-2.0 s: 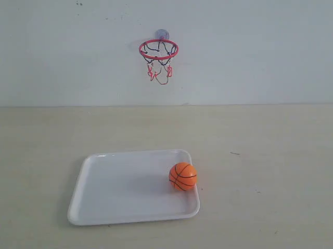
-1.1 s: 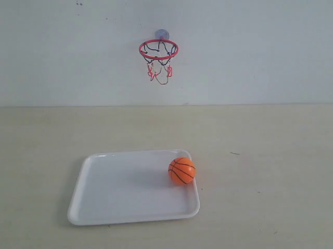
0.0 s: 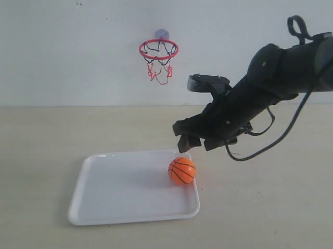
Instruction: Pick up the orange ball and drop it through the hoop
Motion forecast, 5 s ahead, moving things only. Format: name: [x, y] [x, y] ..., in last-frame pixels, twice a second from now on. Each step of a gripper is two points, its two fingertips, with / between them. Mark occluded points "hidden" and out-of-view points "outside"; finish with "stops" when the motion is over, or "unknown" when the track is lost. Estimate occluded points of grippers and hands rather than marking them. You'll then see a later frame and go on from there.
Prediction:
small orange basketball: [182, 171] [181, 170] [179, 173] [176, 137] [171, 55] [163, 32] [164, 31] [151, 68] [134, 113] [123, 136] [127, 128]
robot's right gripper: [180, 149]/[205, 147] [160, 162]/[185, 157] [162, 175]/[190, 167] [159, 133]/[180, 132] [165, 36]/[182, 48] [157, 20]/[170, 34] [158, 17]/[172, 32] [152, 16]/[171, 38] [187, 53]/[203, 74] [200, 82]/[223, 98] [206, 106]/[232, 123]

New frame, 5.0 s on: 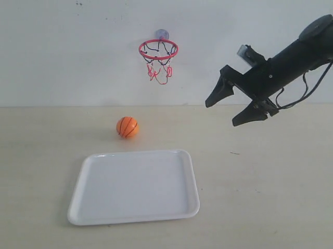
small orange basketball: [127, 128] [134, 117] [133, 112] [129, 114] [126, 120] stops
robot's right gripper: [206, 106]/[232, 123] [215, 164]/[245, 182] [232, 223]/[269, 245] [223, 213]/[267, 226] outside/[260, 248] outside outside outside outside [328, 140]/[331, 140] outside

